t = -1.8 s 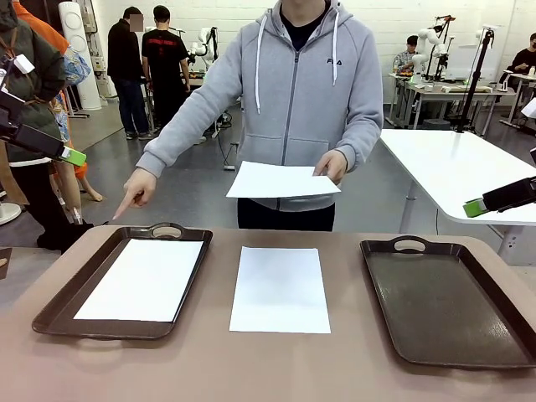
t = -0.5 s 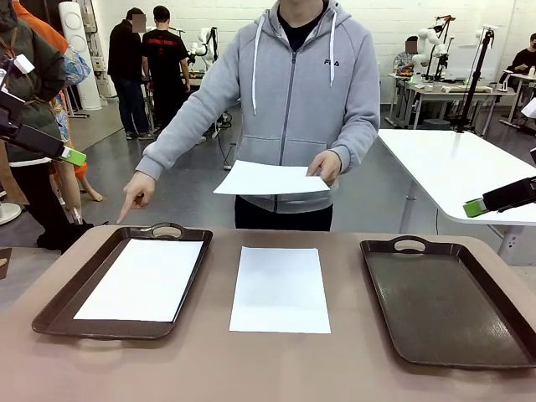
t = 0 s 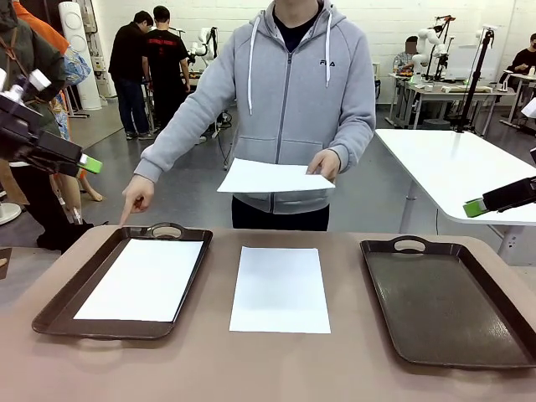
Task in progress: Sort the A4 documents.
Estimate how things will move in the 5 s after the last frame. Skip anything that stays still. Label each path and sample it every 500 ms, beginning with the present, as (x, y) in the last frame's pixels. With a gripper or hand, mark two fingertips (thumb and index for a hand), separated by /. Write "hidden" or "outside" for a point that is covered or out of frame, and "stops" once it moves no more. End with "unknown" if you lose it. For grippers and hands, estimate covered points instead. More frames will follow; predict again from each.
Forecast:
white A4 sheet: (276, 177) (277, 178) (277, 178) (277, 178) (277, 178) (276, 178) (276, 178) (275, 178) (274, 178) (273, 185) (273, 188)
robot's left gripper: (96, 168)/(77, 169) (148, 185)/(129, 203) (188, 174)/(179, 206) (214, 154)/(211, 190) (239, 160)/(236, 196) (246, 159)/(244, 197) (251, 168)/(250, 191) (252, 180)/(252, 182) stops

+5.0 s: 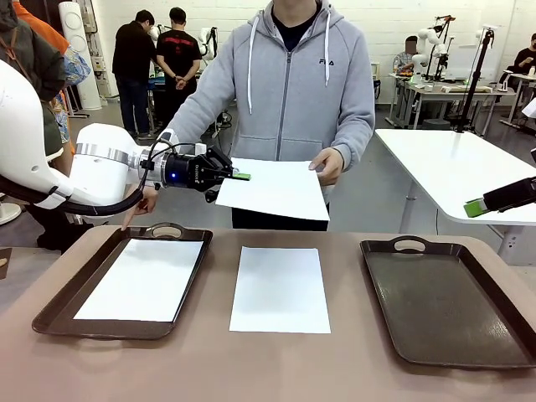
white A4 sheet: (273, 188) (273, 188) (239, 204) (205, 219) (176, 237) (165, 252) (156, 262) (147, 271) (145, 271) (142, 273) (141, 275)
hand on the left: (138, 209)/(122, 229) (138, 209)/(122, 229) (139, 209)/(123, 229) (139, 209)/(124, 229) (140, 208)/(125, 228) (143, 206)/(128, 226) (144, 206)/(129, 225) (144, 208)/(130, 224) (143, 207)/(128, 224) (143, 206)/(128, 223) (171, 207)/(159, 219)
hand on the right: (310, 168)/(317, 178) (312, 168)/(317, 178) (313, 176)/(317, 184) (314, 183)/(317, 190) (318, 199)/(321, 204) (332, 224)/(337, 227) (330, 229)/(337, 232) stops
robot's left gripper: (252, 181)/(252, 182) (252, 181)/(252, 182) (251, 185)/(251, 185) (205, 198)/(205, 198) (175, 216)/(175, 217) (163, 230)/(163, 231) (145, 247)/(144, 247) (135, 258)/(135, 258) (131, 259)/(131, 259) (129, 261)/(127, 263) (132, 257)/(116, 265)

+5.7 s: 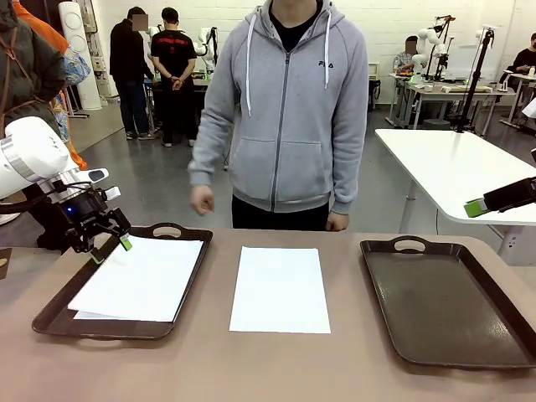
hand on the left: (210, 209)/(202, 214) (230, 218)/(225, 223) (231, 224)/(225, 228) (230, 224)/(224, 228) (230, 223)/(224, 227) (231, 223)/(224, 227) (231, 222)/(224, 226) (232, 223)/(225, 227) (233, 219)/(226, 223) (234, 213)/(227, 217) (242, 220)/(231, 227)
hand on the right: (327, 228)/(333, 231) (327, 229)/(333, 232) (326, 229)/(333, 232) (325, 229)/(332, 232) (325, 228)/(332, 231) (325, 228)/(332, 231) (325, 228)/(332, 231) (326, 228)/(332, 231) (322, 222)/(329, 226) (318, 215)/(325, 219) (318, 219)/(325, 224)
robot's left gripper: (129, 252)/(104, 263) (127, 247)/(98, 260) (128, 247)/(99, 260) (128, 248)/(99, 260) (128, 247)/(99, 260) (144, 196)/(118, 200) (136, 166)/(123, 161) (109, 179)/(103, 179) (117, 175)/(110, 175) stops

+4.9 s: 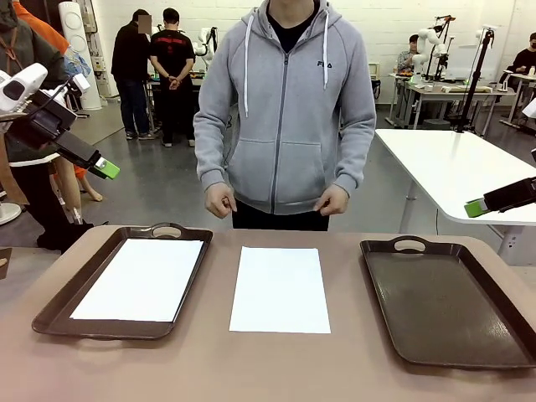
white A4 sheet: (280, 289) (276, 282) (271, 270) (281, 236) (291, 205) (283, 194) (278, 189) (279, 191) (276, 189) (272, 189) (269, 191)
hand on the left: (235, 209)/(228, 213) (247, 229)/(234, 236) (244, 227)/(234, 230) (254, 208)/(245, 210) (266, 188)/(255, 191) (259, 180)/(248, 185) (251, 179)/(241, 184) (245, 183)/(235, 188) (245, 183)/(235, 186) (242, 183)/(232, 187) (238, 185)/(227, 189)
hand on the right: (315, 209)/(322, 214) (316, 228)/(322, 236) (307, 227)/(311, 240) (311, 211)/(319, 220) (317, 195)/(329, 199) (313, 188)/(326, 193) (316, 186)/(324, 191) (328, 187)/(327, 193) (435, 231)/(457, 253) (437, 227)/(460, 247) (430, 224)/(453, 244)

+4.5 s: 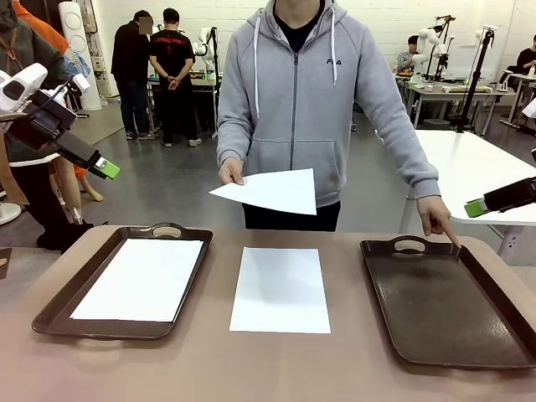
hand on the right: (437, 227)/(460, 247) (430, 224)/(453, 244) (429, 223)/(453, 242) (435, 228)/(458, 249) (439, 226)/(462, 246) (435, 225)/(457, 245) (430, 224)/(451, 245) (426, 223)/(447, 242) stops
robot's right gripper: (497, 207)/(468, 211) (497, 207)/(468, 211) (497, 207)/(468, 211) (497, 207)/(468, 211) (497, 207)/(468, 211) (497, 207)/(468, 211) (468, 223)/(444, 218) (391, 204)/(381, 179) (339, 207)/(335, 175) (313, 205)/(311, 169) (299, 205)/(297, 175)

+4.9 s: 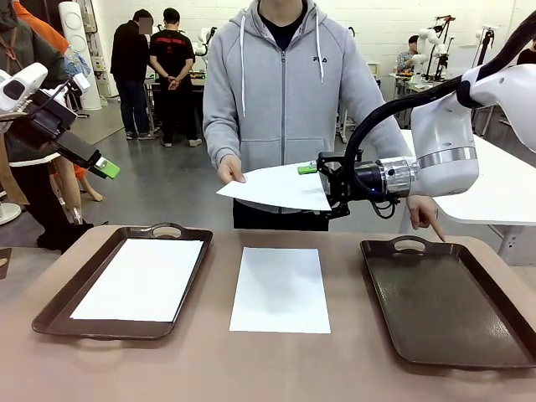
white A4 sheet: (279, 186) (279, 186) (279, 186) (280, 187) (276, 191) (277, 202) (279, 206) (316, 205) (379, 247) (408, 275) (418, 290)
hand on the left: (245, 181)/(233, 185) (244, 181)/(233, 185) (244, 181)/(232, 185) (244, 182)/(233, 186) (244, 180)/(233, 186) (240, 179)/(234, 189) (237, 182)/(235, 193) (233, 225)/(226, 229) stops
robot's right gripper: (301, 207)/(298, 173) (302, 200)/(299, 178) (299, 193)/(299, 189) (299, 191)/(299, 191) (300, 192)/(300, 192) (300, 192)/(300, 192) (300, 192)/(300, 192) (324, 192)/(324, 191) (396, 226)/(396, 225) (415, 252)/(415, 251) (429, 277)/(429, 277)

